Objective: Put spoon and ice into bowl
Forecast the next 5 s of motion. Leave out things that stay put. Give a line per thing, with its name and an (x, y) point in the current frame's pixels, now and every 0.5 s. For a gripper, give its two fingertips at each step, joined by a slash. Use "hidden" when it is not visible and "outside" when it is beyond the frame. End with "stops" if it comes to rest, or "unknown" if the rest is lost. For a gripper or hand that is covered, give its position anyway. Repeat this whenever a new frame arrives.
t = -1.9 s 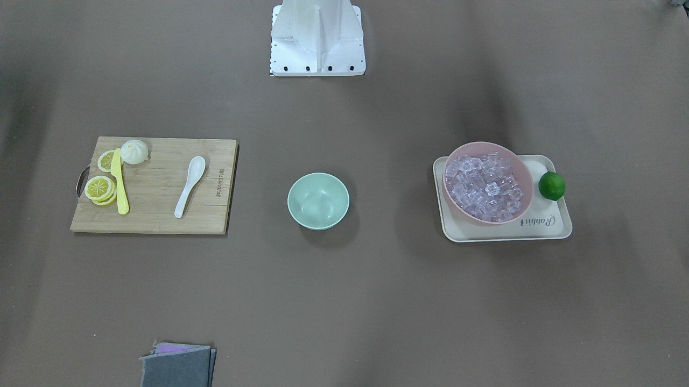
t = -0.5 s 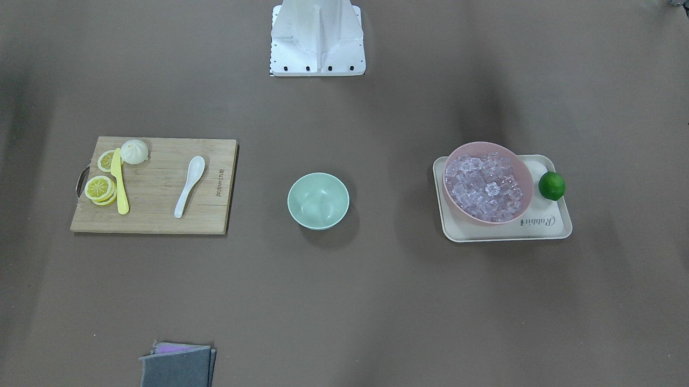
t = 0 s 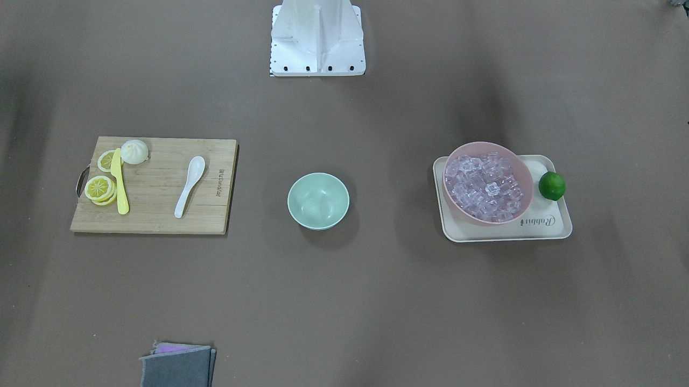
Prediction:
robot's left gripper: outside outside outside outside (688, 157)/(648, 150) (625, 176)/(584, 167) (577, 189)/(534, 179) (550, 190)/(508, 180) (547, 192)/(504, 183) stops
robot's right gripper: outside outside outside outside (31, 151)/outside (141, 168)/(101, 167) (184, 188)/(152, 186) (194, 193)/(166, 191) (194, 193)/(171, 191) (194, 194)/(173, 192) (188, 194)/(182, 193)

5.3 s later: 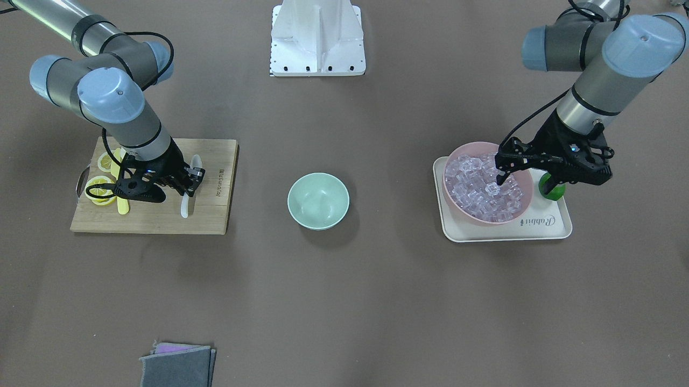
white spoon: (192, 184) (215, 187) (241, 195) (268, 203) (295, 212) (302, 212) (308, 212) stops
robot's left gripper: (542, 192)/(500, 183) (524, 192)/(484, 185) (503, 189)/(472, 182) (495, 190)/(468, 184) (490, 193)/(464, 187) (483, 195)/(458, 189) (483, 196)/(458, 190) (484, 198)/(461, 193) (478, 198)/(469, 195) (475, 197)/(474, 196) (478, 195)/(475, 195)
robot's right gripper: (192, 194)/(186, 193) (216, 196)/(210, 195) (254, 199)/(248, 198) (282, 207)/(276, 205) (294, 222)/(288, 220) (298, 222)/(292, 220) (305, 225)/(286, 216) (295, 227)/(261, 212) (232, 221)/(197, 208) (195, 217)/(161, 205) (155, 207)/(121, 197)

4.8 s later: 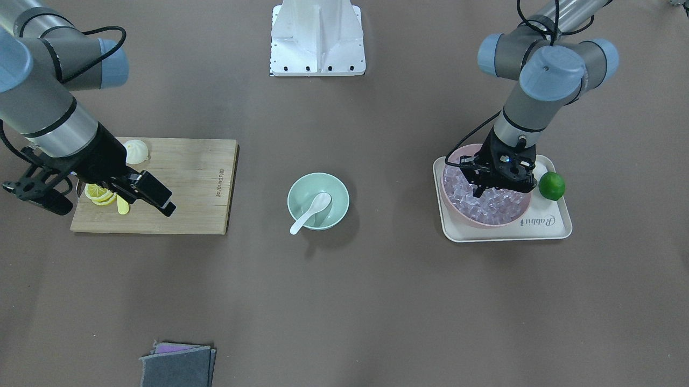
robot's left gripper: (476, 195)/(475, 195) (488, 195)/(469, 191) (500, 192)/(467, 185) (503, 193)/(474, 186) (516, 203)/(488, 188) (522, 204)/(496, 186) (519, 201)/(494, 183) (506, 198)/(485, 182) (502, 199)/(483, 184) (498, 199)/(483, 186) (492, 194)/(481, 186)
robot's right gripper: (172, 212)/(138, 201) (136, 200)/(101, 191) (96, 189)/(60, 184) (82, 176)/(44, 173) (61, 171)/(19, 172) (36, 162)/outside (21, 153)/outside outside outside outside outside

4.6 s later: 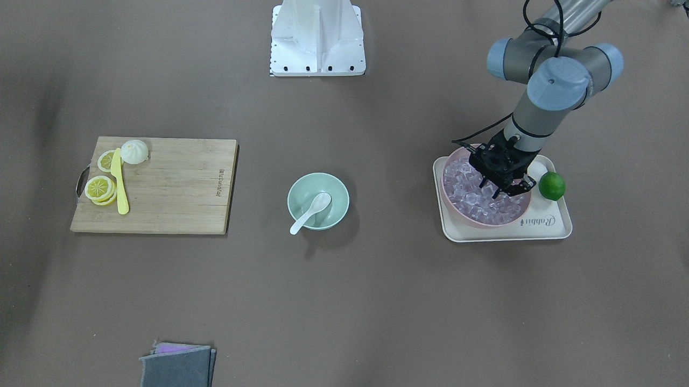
clear ice cube: (488, 190) (475, 182) (457, 175) (374, 170) (314, 194) (309, 199) stops
robot's left gripper: (496, 198)/(482, 186) (490, 192)/(479, 183) (465, 182)/(453, 173) (385, 174)/(372, 167) (321, 186)/(307, 181) (365, 206)/(325, 193) (488, 221)/(444, 206) (622, 184)/(572, 169) outside/(662, 137) outside/(685, 125) outside/(688, 124)

